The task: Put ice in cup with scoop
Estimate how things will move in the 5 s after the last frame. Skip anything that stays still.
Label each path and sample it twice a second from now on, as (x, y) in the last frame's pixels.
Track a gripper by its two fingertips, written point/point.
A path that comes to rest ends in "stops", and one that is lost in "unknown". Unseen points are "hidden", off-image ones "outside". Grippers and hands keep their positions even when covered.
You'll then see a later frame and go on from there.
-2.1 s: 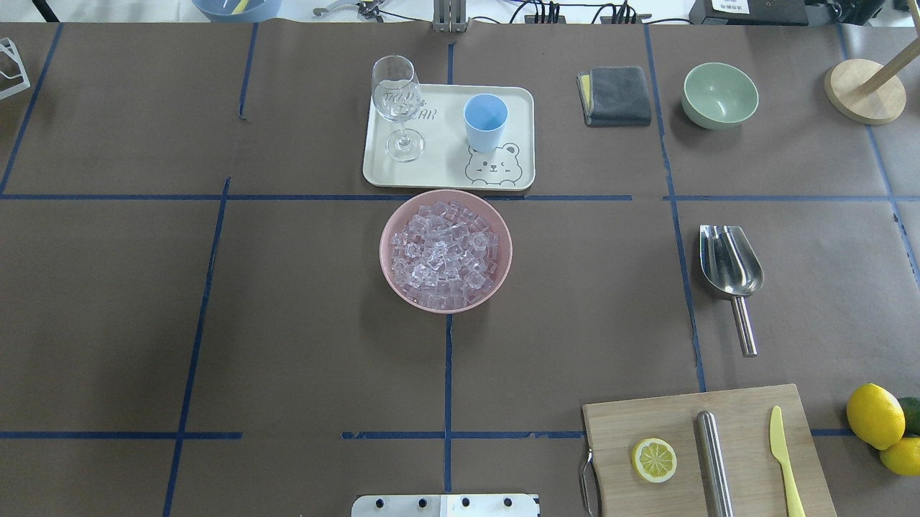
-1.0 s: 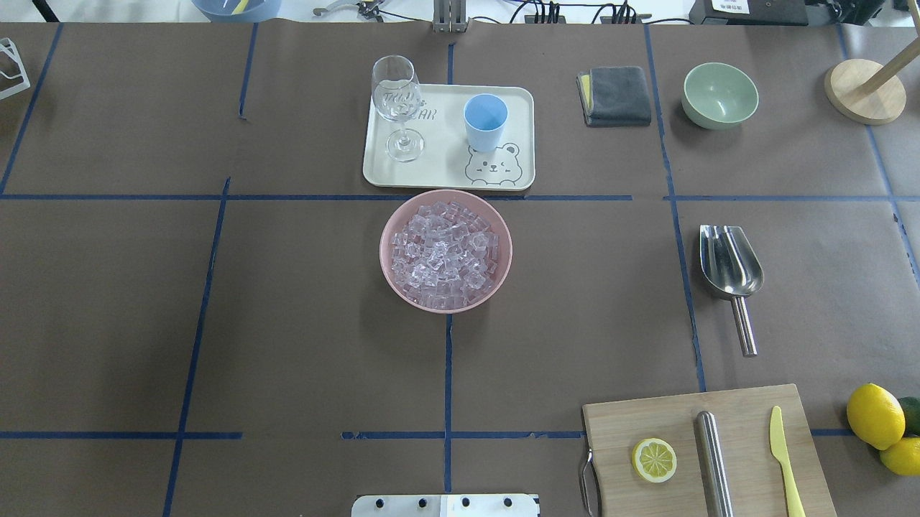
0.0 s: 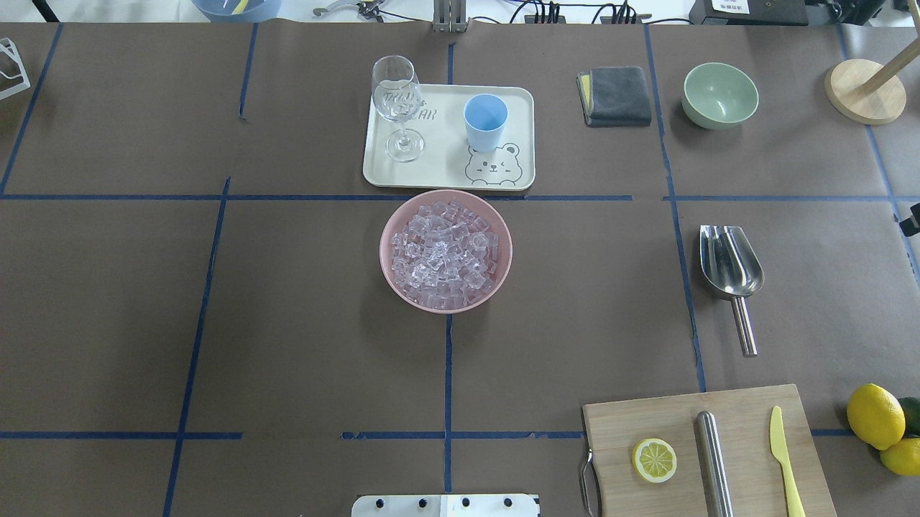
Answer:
metal ice scoop: (733, 273) (733, 273) (733, 273) (733, 273) (733, 273) (733, 273) (724, 268) (701, 255) (675, 239) (615, 244) (552, 245)
robot's left gripper: outside outside/(3, 166) (55, 141)/(63, 193) (72, 145)/(77, 198) (73, 145)/(78, 198) (74, 144)/(80, 197) (96, 149)/(99, 203) (203, 172)/(201, 225) (312, 223)/(308, 276) (338, 243)/(333, 296) (344, 247)/(340, 301)
robot's right gripper: (904, 231)/outside (833, 264)/(889, 261) (769, 291)/(824, 294) (728, 313)/(781, 321) (713, 325)/(763, 332) (711, 328)/(745, 332) (718, 328)/(730, 329) (713, 308)/(725, 308) (706, 301)/(717, 296) (655, 312)/(664, 303) (598, 309)/(607, 300)

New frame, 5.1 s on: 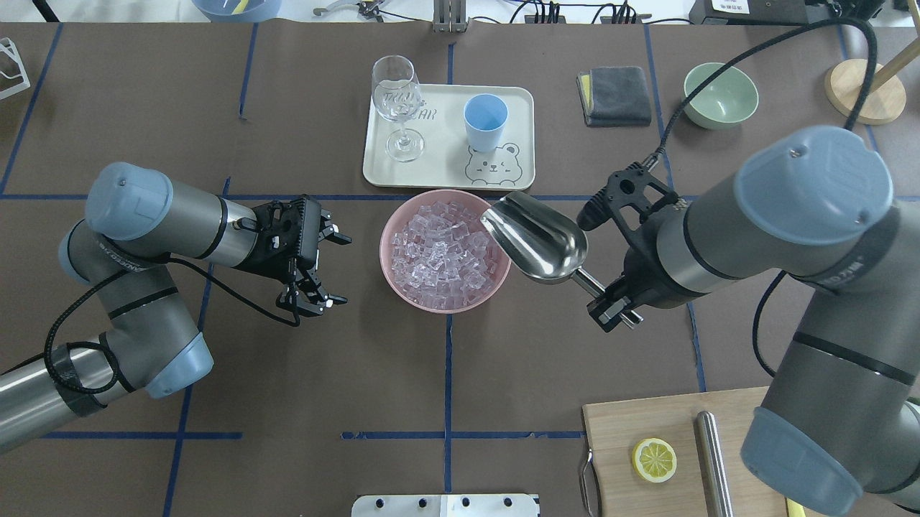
metal ice scoop: (543, 246) (528, 256) (503, 258) (489, 258) (482, 257) (475, 257) (473, 257) (471, 256) (469, 255) (471, 250) (475, 244)
robot's right gripper: (594, 310)/(604, 300) (595, 300)/(604, 286) (576, 293)/(583, 279) (557, 286)/(563, 271) (552, 290)/(557, 276) (540, 294)/(545, 280) (544, 303)/(550, 290) (543, 299)/(548, 287) (538, 292)/(544, 281) stops

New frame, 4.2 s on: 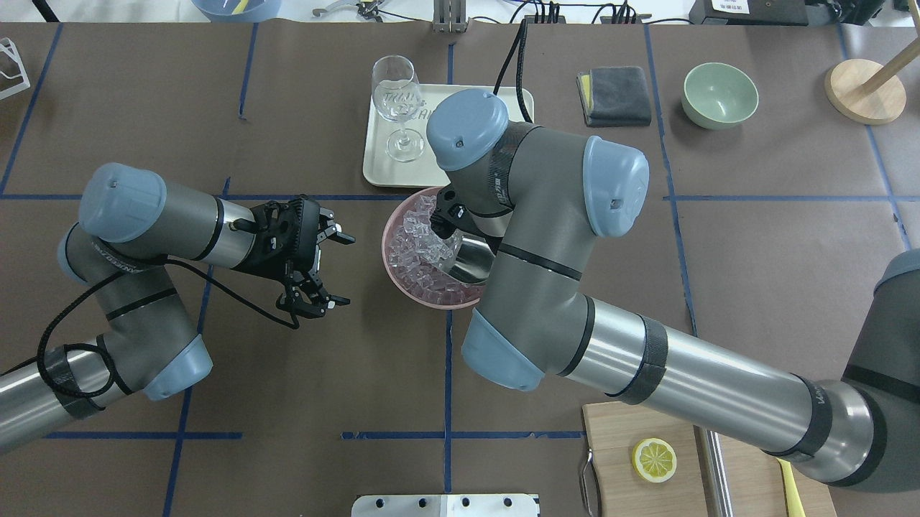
metal ice scoop: (469, 254) (473, 247) (477, 241) (482, 231) (490, 219) (498, 208) (516, 156) (525, 116) (527, 98) stops
robot's right gripper: (538, 292)/(544, 280) (537, 292)/(543, 282) (533, 286)/(540, 275) (540, 283)/(547, 273) (547, 283)/(554, 273) (549, 272)/(557, 263) (565, 231)/(574, 223) (560, 176)/(570, 170) (580, 160)/(590, 153) (600, 155)/(609, 146) (604, 148)/(612, 138)

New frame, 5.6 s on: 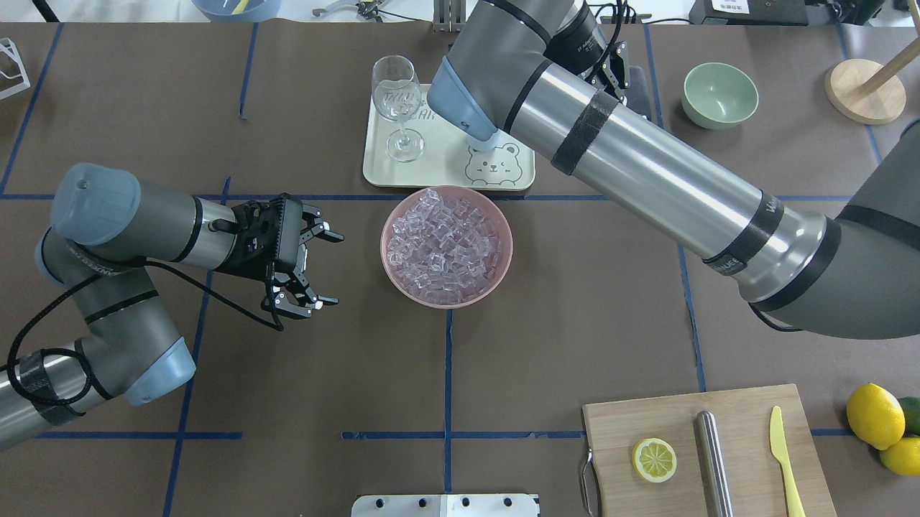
metal ice scoop: (533, 90) (533, 90) (549, 90) (630, 127) (705, 162) (741, 204) (744, 238) (742, 249) (736, 257) stops
robot's left gripper: (338, 244)/(332, 301) (324, 250)/(317, 308) (318, 246)/(312, 303) (292, 221)/(290, 276) (220, 173)/(228, 224) (147, 144)/(163, 194) (90, 159)/(110, 208) (87, 162)/(106, 212) (93, 167)/(111, 216) stops
robot's right gripper: (617, 139)/(624, 128) (616, 134)/(623, 123) (617, 148)/(626, 138) (660, 196)/(673, 189) (716, 239)/(731, 237) (744, 279)/(759, 280) (746, 310)/(759, 310) (748, 318)/(762, 317) (742, 324)/(755, 323) stops

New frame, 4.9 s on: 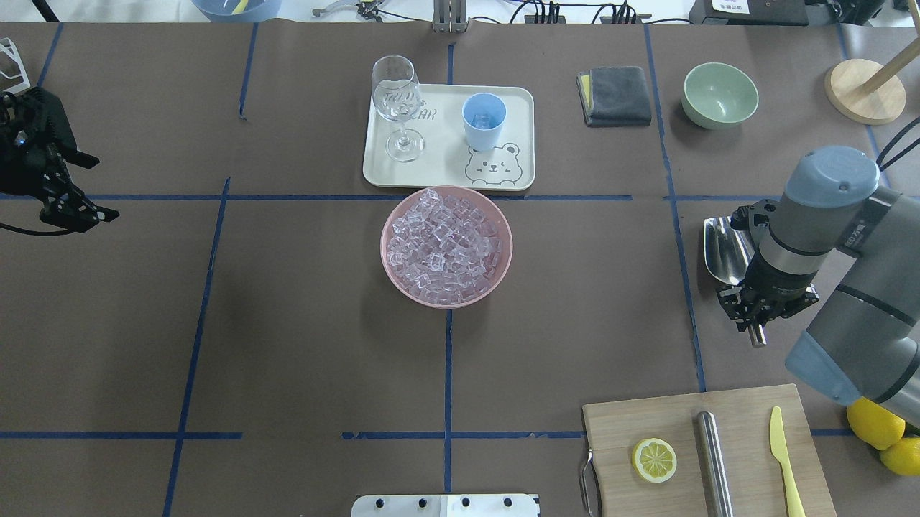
robot's left gripper: (96, 168)/(113, 217) (95, 168)/(112, 217) (75, 164)/(95, 212) outside outside outside outside outside outside stops
robot's right gripper: (739, 327)/(752, 327) (732, 329)/(753, 329) (719, 313)/(767, 313) (746, 253)/(806, 260) (840, 206)/(902, 210) outside outside outside outside stops

